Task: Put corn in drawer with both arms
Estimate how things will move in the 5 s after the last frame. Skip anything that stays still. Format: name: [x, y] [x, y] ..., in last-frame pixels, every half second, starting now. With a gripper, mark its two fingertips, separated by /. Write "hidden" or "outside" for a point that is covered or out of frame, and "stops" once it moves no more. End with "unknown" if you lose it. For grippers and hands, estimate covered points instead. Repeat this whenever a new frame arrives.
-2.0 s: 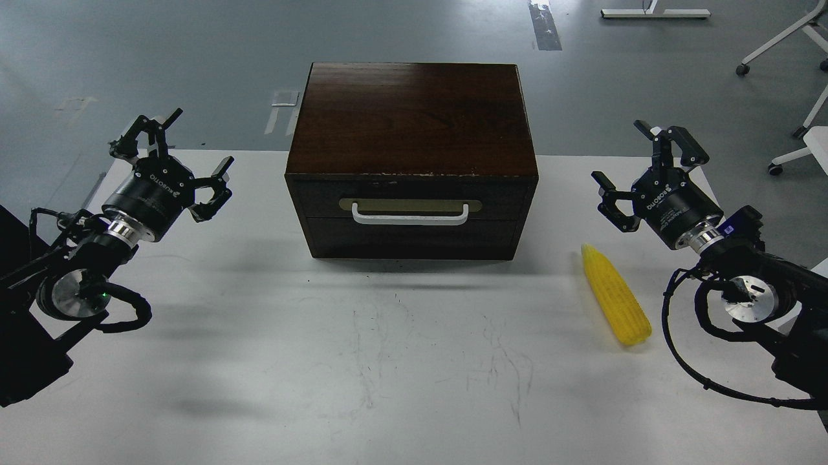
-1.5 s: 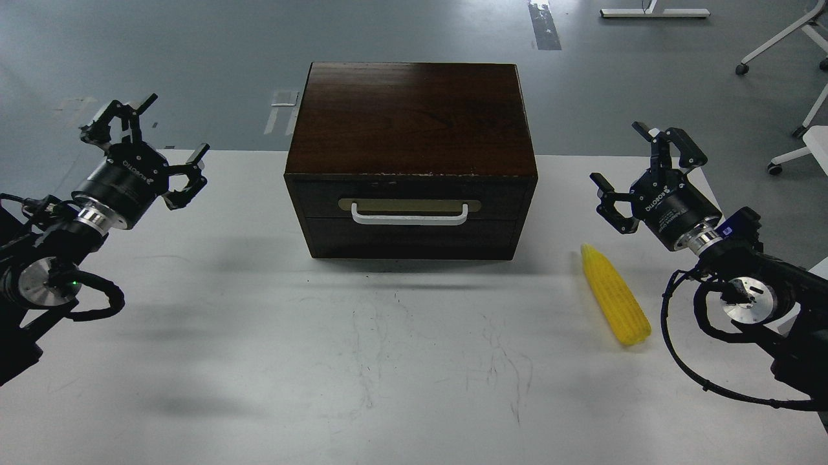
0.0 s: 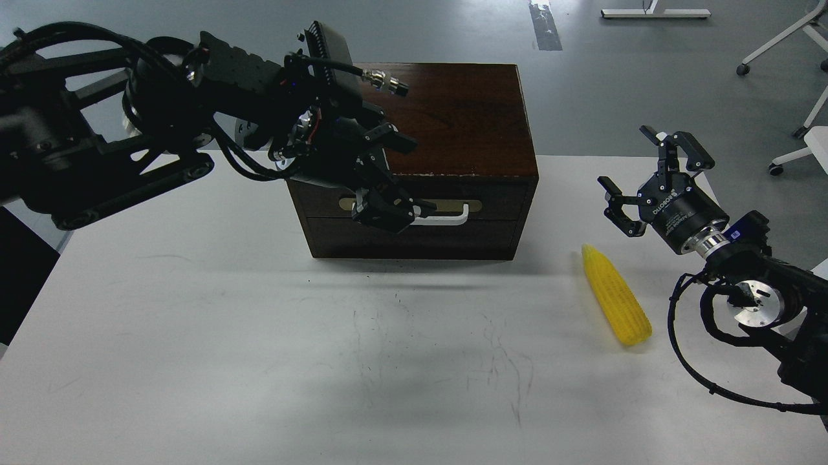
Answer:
wooden drawer with white handle: [410, 201] [410, 201] [410, 201] [410, 201] [410, 201] [410, 201] [410, 204] [410, 219] [409, 227] stops
robot's left gripper: [429, 208]/[410, 150] [402, 247]/[395, 187] [404, 254]/[397, 196] [416, 263]/[411, 206] [415, 263]/[409, 207] [413, 274]/[407, 219] [420, 289]/[417, 232] [426, 320]/[429, 259] [413, 344]/[420, 281] [410, 348]/[418, 284] [427, 324]/[434, 257]
robot's right gripper: [644, 129]/[604, 175] [642, 131]/[602, 177] [641, 132]/[602, 178] [640, 136]/[600, 182] [640, 140]/[601, 185] [640, 143]/[601, 188] [643, 143]/[603, 188] stops

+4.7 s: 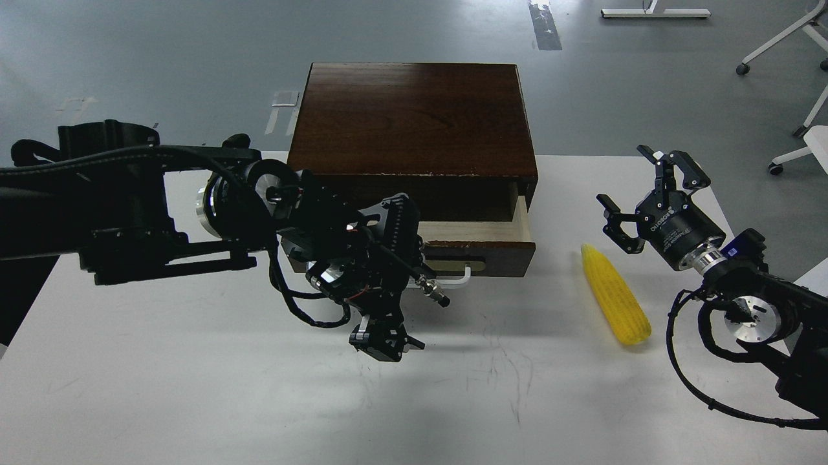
yellow corn cob: [617, 297] [617, 297] [617, 297] [617, 297] [617, 297] [617, 297] [617, 297] [616, 296] [617, 285] [576, 177] [481, 122]
robot's left gripper: [417, 336]/[425, 272] [462, 310]/[457, 239] [484, 81]/[465, 115] outside/[304, 32] [228, 45]/[278, 100] [223, 42]/[274, 97] [227, 41]/[279, 96] stops
robot's right gripper: [641, 149]/[603, 194] [650, 151]/[611, 195] [661, 150]/[622, 194] [672, 149]/[633, 193] [660, 126]/[646, 176] [645, 219]/[680, 229] [615, 286]/[653, 274] [609, 311]/[638, 299] [614, 305]/[623, 301] [613, 160]/[623, 153] [483, 156]/[490, 144]

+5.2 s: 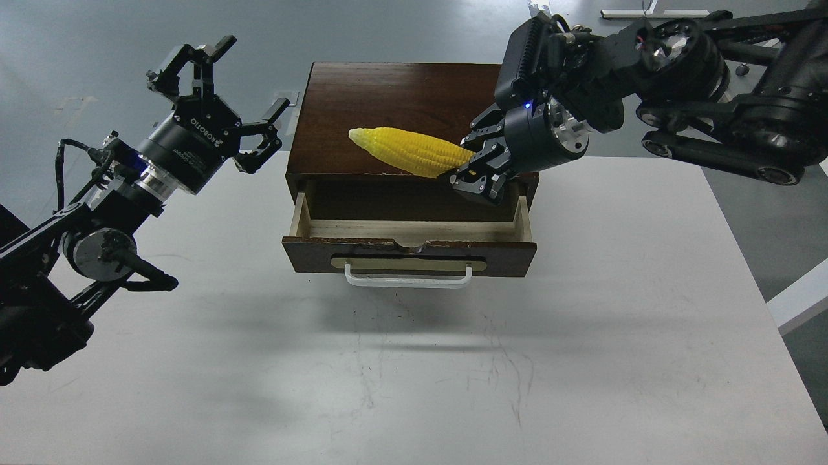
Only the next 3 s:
yellow corn cob: [413, 152] [402, 192] [409, 208] [427, 219] [441, 227] stops
robot's right gripper: [444, 183]/[449, 168] [436, 214]/[438, 196] [439, 236]/[443, 204] [440, 238]/[444, 202] [438, 214]/[446, 165] [442, 27]/[480, 20] [629, 17]/[603, 74]

